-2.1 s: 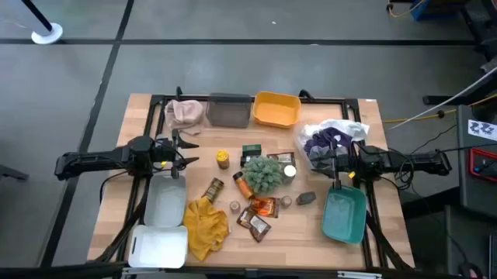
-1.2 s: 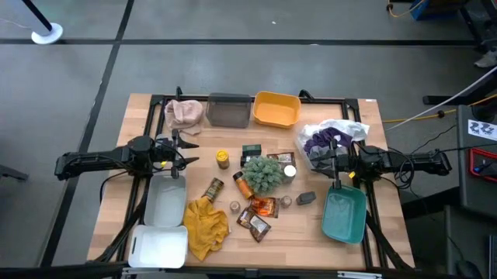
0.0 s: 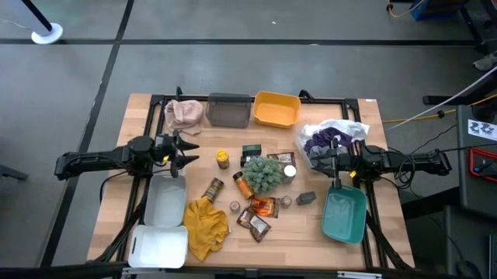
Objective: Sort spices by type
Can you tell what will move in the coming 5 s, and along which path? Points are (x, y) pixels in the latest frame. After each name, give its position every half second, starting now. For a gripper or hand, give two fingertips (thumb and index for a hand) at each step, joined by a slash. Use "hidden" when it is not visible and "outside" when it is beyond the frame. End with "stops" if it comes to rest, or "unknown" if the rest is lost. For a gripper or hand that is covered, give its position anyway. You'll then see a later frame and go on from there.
yellow-lidded spice jar: (223, 160) (223, 160) (223, 160) (223, 160) (223, 160) (223, 160) (223, 160) (223, 160) (223, 159) (225, 158) (228, 148)
robot's left gripper: (199, 148)/(200, 157) (200, 145)/(200, 154) (195, 134)/(195, 144) (203, 131)/(206, 142) (217, 143)/(218, 156) (214, 151)/(216, 164) (219, 155)/(220, 168) (224, 153)/(226, 165) (226, 153)/(228, 164) (227, 154)/(229, 160) (231, 143)/(233, 150)

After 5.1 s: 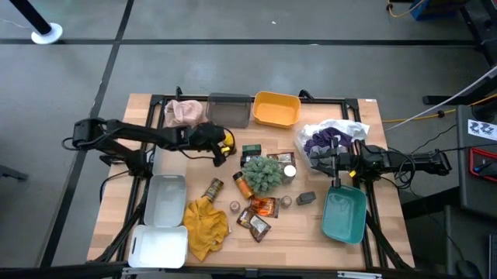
yellow-lidded spice jar: (228, 146) (210, 144) (192, 142) (178, 141) (179, 142) (180, 144) stops
robot's left gripper: (229, 141)/(231, 148) (205, 130)/(209, 137) (175, 132)/(181, 137) (171, 139)/(178, 142) (174, 140)/(181, 143) (176, 142)/(184, 146) (176, 145)/(185, 149) (177, 154)/(186, 157) (175, 161)/(184, 164) stops

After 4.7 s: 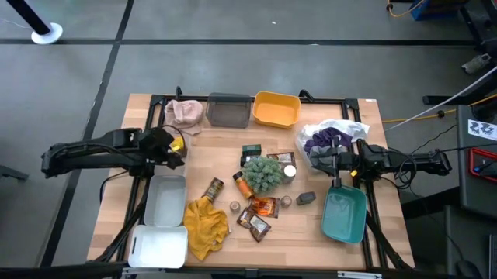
white-lidded spice jar: (288, 175) (288, 175) (288, 175) (288, 175) (288, 175) (288, 175) (288, 175) (288, 175) (288, 173) (286, 162) (288, 133)
robot's left gripper: (178, 160)/(184, 164) (177, 157)/(183, 161) (183, 151)/(188, 156) (190, 144)/(193, 149) (190, 141)/(193, 148) (190, 142)/(193, 148) (189, 142)/(192, 149) (189, 142)/(192, 149) (189, 142)/(192, 148) (189, 140)/(192, 146) (191, 137)/(194, 145)
robot's right gripper: (311, 166)/(311, 158) (312, 153)/(313, 146) (313, 152)/(315, 141) (310, 157)/(311, 144) (295, 166)/(296, 152) (289, 175)/(289, 162) (288, 177)/(287, 164) (287, 180)/(286, 167) (287, 178)/(285, 169) (287, 167)/(285, 157) (285, 129)/(286, 119)

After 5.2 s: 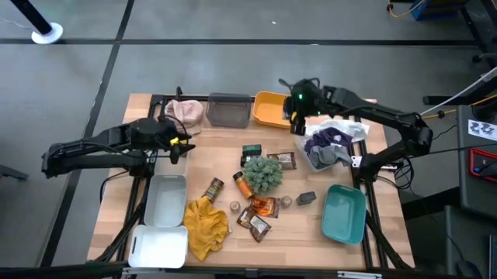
white-lidded spice jar: (289, 116) (289, 106) (290, 109) stops
dark green spice box: (252, 150) (252, 150) (252, 150) (252, 150) (252, 150) (252, 150) (252, 150) (252, 150) (252, 146) (251, 134) (244, 123)
human hand: outside (325, 265)/(327, 260) (318, 262)/(321, 255) (317, 261)/(320, 251) (319, 261)/(323, 250) (319, 260)/(325, 250) (318, 256)/(324, 247) (313, 258)/(321, 251) (303, 268)/(312, 261) outside outside
robot's left gripper: (192, 138)/(196, 146) (202, 135)/(205, 144) (207, 136)/(211, 145) (216, 134)/(219, 143) (235, 131)/(237, 142) (240, 139)/(243, 149) (242, 144)/(244, 154) (248, 144)/(250, 154) (248, 145)/(250, 151) (248, 131)/(249, 136) (239, 121)/(241, 127)
robot's right gripper: (286, 117)/(288, 107) (288, 110)/(291, 102) (287, 116)/(288, 109) (288, 115)/(291, 105) (290, 114)/(293, 104) (293, 113)/(295, 103) (290, 103)/(293, 92) (287, 99)/(290, 88) (279, 110)/(280, 98) (267, 125)/(266, 112) (253, 127)/(252, 115)

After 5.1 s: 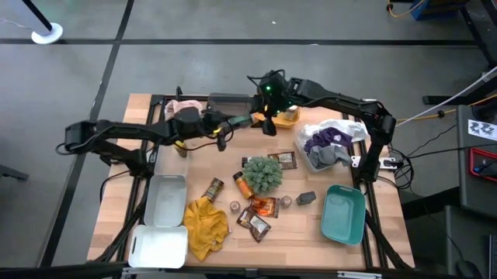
dark green spice box: (242, 121) (241, 120) (240, 120) (239, 121) (240, 115) (245, 100) (247, 100) (243, 105) (240, 110) stops
human hand: outside outside outside outside outside (269, 264)/(276, 256) (269, 270)/(275, 261) (265, 273)/(269, 262) (259, 275)/(262, 261) stops
robot's left gripper: (238, 120)/(240, 126) (237, 118)/(239, 125) (237, 119)/(239, 126) (236, 119)/(238, 125) (231, 114)/(235, 124) (228, 114)/(233, 125) (221, 117)/(226, 126) (220, 116)/(226, 125) (219, 118)/(224, 127) (226, 116)/(232, 124) (224, 105)/(231, 111)
robot's right gripper: (251, 126)/(250, 114) (246, 126)/(244, 115) (245, 121)/(244, 115) (244, 122)/(243, 116) (244, 122)/(243, 116) (251, 99)/(251, 93) (254, 105)/(254, 99) (246, 109)/(247, 103) (248, 110)/(248, 105) (248, 112)/(247, 107) (246, 114)/(246, 109)

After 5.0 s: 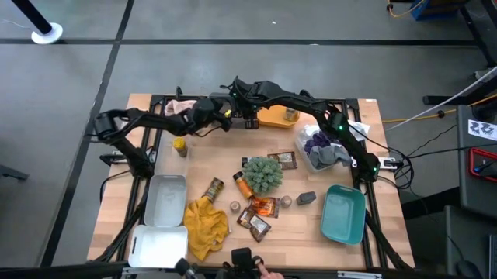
robot's left gripper: (224, 105)/(231, 111) (225, 108)/(232, 115) (225, 108)/(232, 115) (224, 100)/(231, 108) (226, 107)/(231, 117) (231, 122)/(235, 132) (233, 129)/(237, 140) (234, 132)/(236, 143) stops
robot's right gripper: (246, 114)/(246, 109) (243, 116)/(243, 110) (241, 116)/(241, 109) (250, 110)/(250, 102) (267, 114)/(269, 107) (278, 149)/(279, 141) (300, 188)/(299, 179) (303, 202)/(302, 193) (301, 204)/(301, 195) (302, 207)/(302, 193) (312, 204)/(311, 190)

